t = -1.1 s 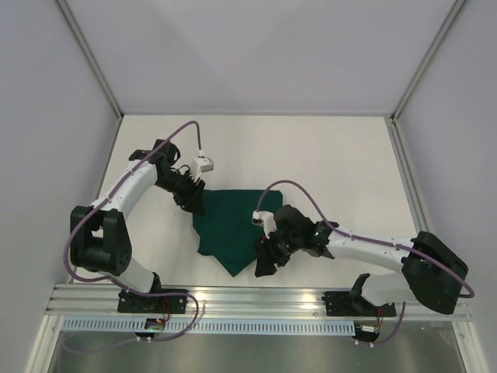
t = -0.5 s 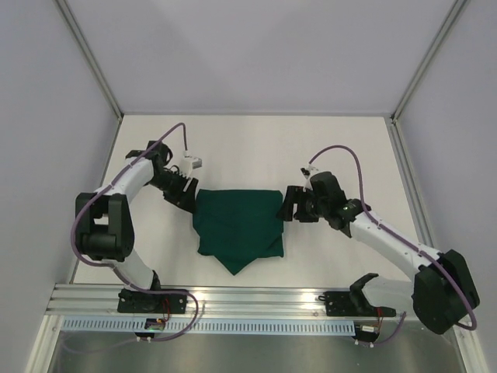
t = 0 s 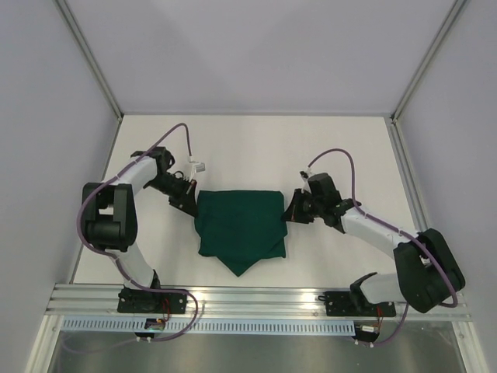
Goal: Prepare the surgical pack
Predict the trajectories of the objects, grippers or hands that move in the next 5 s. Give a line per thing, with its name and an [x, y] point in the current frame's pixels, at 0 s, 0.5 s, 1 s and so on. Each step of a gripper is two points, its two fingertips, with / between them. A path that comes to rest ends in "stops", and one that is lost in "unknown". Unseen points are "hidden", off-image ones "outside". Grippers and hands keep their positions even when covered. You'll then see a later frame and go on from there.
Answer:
green cloth surgical pack: [241, 227] [241, 228] [241, 228] [242, 227] [243, 222] [244, 201] [244, 191] stops
robot's left gripper: [198, 216]/[198, 216] [198, 221]/[198, 221] [191, 216]/[195, 218] [203, 229]/[207, 241] [203, 231]/[206, 239] [210, 201]/[213, 212] [225, 207]/[226, 223] [228, 211]/[228, 221] [229, 213]/[229, 216] [231, 213]/[231, 213] [233, 213]/[233, 213]
robot's right gripper: [282, 218]/[282, 218] [282, 219]/[282, 219] [281, 217]/[293, 219] [275, 226]/[283, 227] [276, 218]/[278, 219] [274, 179]/[284, 183] [284, 208]/[292, 212] [261, 221]/[262, 221] [248, 220]/[249, 220] [243, 212]/[243, 212] [240, 205]/[240, 205]

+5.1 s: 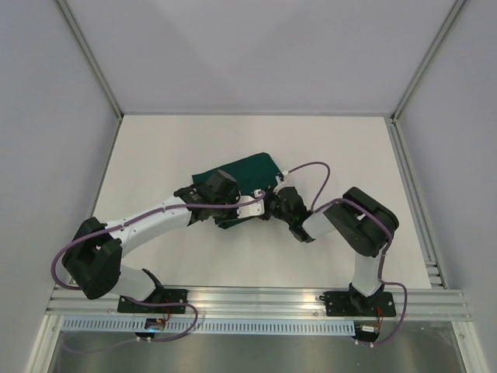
green cloth surgical pack: [241, 190] [241, 190] [241, 190] [241, 190] [241, 191] [242, 192] [251, 190] [260, 189] [301, 180] [323, 172] [326, 172]
robot's left gripper: [233, 213]/[233, 213] [232, 214]/[232, 214] [229, 217]/[228, 223] [239, 209]/[238, 219] [243, 220]/[243, 224] [240, 222]/[239, 229] [227, 206]/[228, 214] [195, 198]/[198, 204] [180, 197]/[185, 203] stops
robot's right gripper: [240, 203]/[240, 203] [249, 199]/[249, 199] [276, 200]/[276, 200] [270, 175]/[270, 175] [265, 200]/[265, 200] [274, 200]/[275, 200] [280, 186]/[292, 190] [284, 192]/[284, 192] [342, 191]/[342, 191] [362, 180]/[362, 180] [369, 169]/[387, 187]

